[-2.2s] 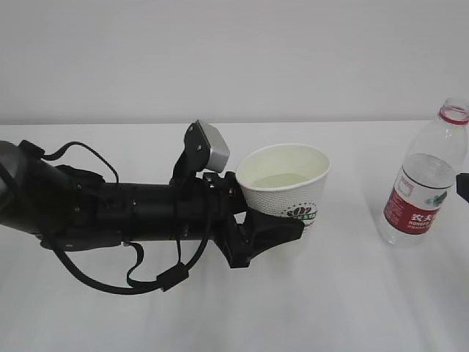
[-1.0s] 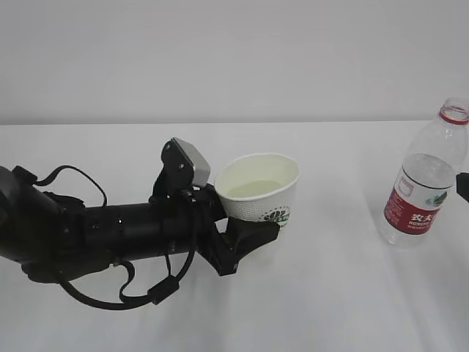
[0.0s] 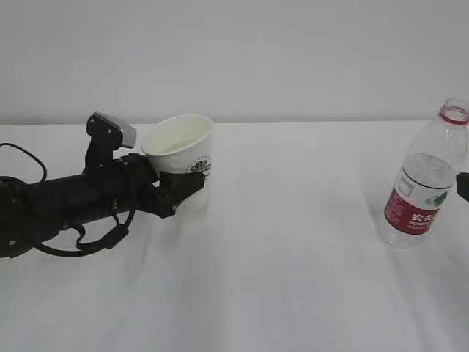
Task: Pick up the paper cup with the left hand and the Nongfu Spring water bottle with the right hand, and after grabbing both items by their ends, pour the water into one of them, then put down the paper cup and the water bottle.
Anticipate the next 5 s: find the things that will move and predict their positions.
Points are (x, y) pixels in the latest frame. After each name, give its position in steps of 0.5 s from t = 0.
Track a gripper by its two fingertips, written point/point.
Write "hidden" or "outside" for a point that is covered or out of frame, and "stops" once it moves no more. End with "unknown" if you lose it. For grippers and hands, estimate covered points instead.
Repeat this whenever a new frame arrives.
white paper cup with green logo: (180, 153) (155, 151) (127, 151) (102, 155) (92, 162) (91, 171) (91, 174) stops
left gripper: (204, 179)/(174, 164) (180, 174)/(148, 162) (154, 171)/(120, 163) (129, 171)/(94, 167) (119, 176)/(82, 174) (117, 183)/(81, 181) (116, 186)/(80, 184) (119, 186)/(79, 184) (124, 186)/(77, 184) (126, 186)/(76, 184) (125, 190)/(76, 189)
right gripper: (457, 179)/(468, 177) (457, 179)/(468, 178) (457, 180)/(468, 178) (457, 180)/(468, 178) (457, 179)/(468, 178) (457, 179)/(468, 177) (448, 177)/(468, 175) stops

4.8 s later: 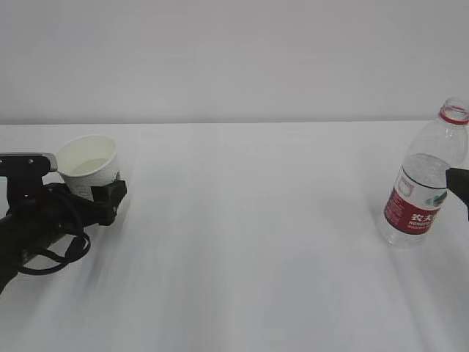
left gripper: (125, 186)/(76, 185) (123, 196)/(76, 194) (120, 206)/(75, 204) (113, 216)/(71, 213) (108, 199)/(64, 197) (109, 179)/(67, 172) (92, 135)/(48, 127) (60, 98)/(13, 89) (38, 97)/(0, 87) outside outside
right gripper: (447, 174)/(468, 172) (447, 174)/(468, 172) (447, 174)/(468, 172) (448, 173)/(468, 171) (462, 150)/(468, 148) outside outside outside outside outside outside

